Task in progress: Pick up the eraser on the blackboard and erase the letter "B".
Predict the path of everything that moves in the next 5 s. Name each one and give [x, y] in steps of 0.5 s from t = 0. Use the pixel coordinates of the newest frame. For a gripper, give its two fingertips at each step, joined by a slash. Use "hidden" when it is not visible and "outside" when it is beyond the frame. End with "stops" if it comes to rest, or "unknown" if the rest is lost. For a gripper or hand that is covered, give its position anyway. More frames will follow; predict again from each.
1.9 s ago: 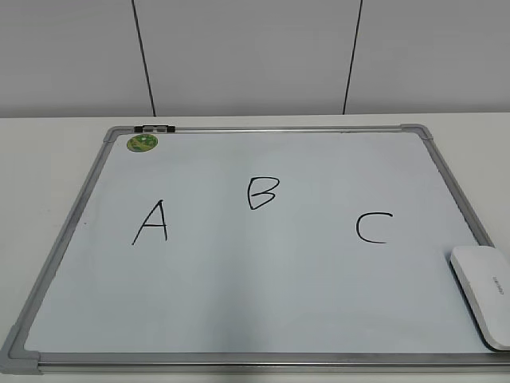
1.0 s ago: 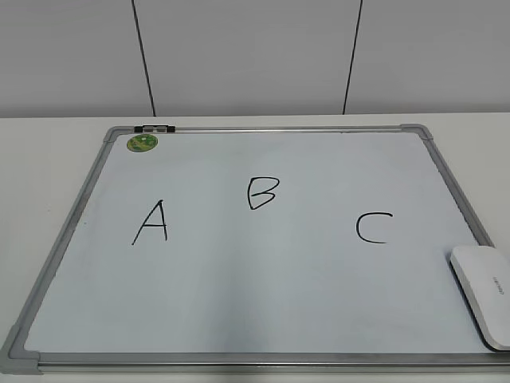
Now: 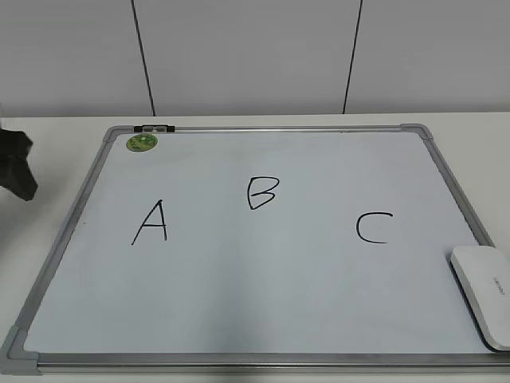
left gripper: [0, 203]/[29, 199] [39, 203]/[68, 201] [47, 212]/[70, 210] [56, 222]/[73, 220] [61, 225]/[74, 223] stops
right gripper: outside outside outside outside outside outside outside outside [499, 297]/[508, 296] [475, 295]/[508, 294] [467, 293]/[508, 291]

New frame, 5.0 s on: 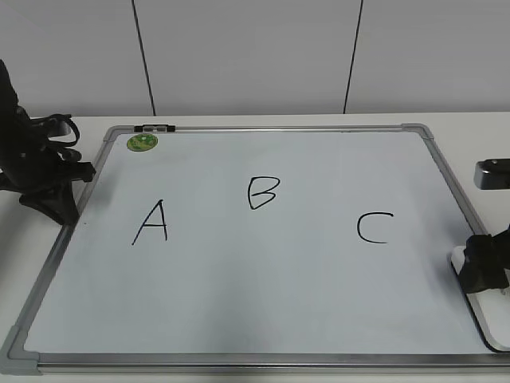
white eraser: [492, 297] [492, 297] [492, 297] [492, 297] [500, 272] [465, 182] [352, 161] [302, 174] [295, 177] [249, 194] [236, 200]
right gripper: [466, 292]/[508, 290] [472, 298]/[508, 296] [472, 298]/[508, 296] [469, 309]/[508, 306] [477, 285]/[508, 281] [441, 195]/[494, 188] [331, 174]/[375, 159] [285, 183]/[323, 167] [279, 189]/[316, 171] [234, 209]/[272, 187] [222, 216]/[259, 192]

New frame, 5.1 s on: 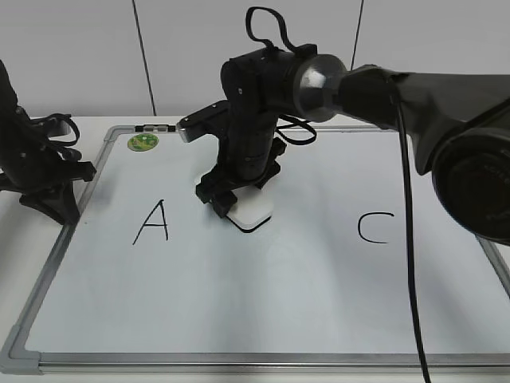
white eraser: [235, 201] [286, 179] [330, 149] [400, 124] [475, 174] [461, 203] [457, 208] stops
left gripper: [64, 225]/[75, 223] [65, 224]/[76, 223] [65, 224]/[76, 223] [65, 224]/[76, 223] [65, 224]/[76, 223] [65, 224]/[76, 223] [65, 224]/[76, 223] [59, 200]/[82, 197] [40, 133]/[70, 131] [2, 85]/[3, 82] outside
right gripper: [221, 216]/[258, 193] [270, 191]/[307, 172] [313, 164]/[353, 143] [379, 139]/[426, 121] [452, 185]/[502, 177] [439, 210]/[487, 207] [433, 210]/[486, 209] [447, 156]/[503, 155] [501, 99]/[508, 98] outside outside

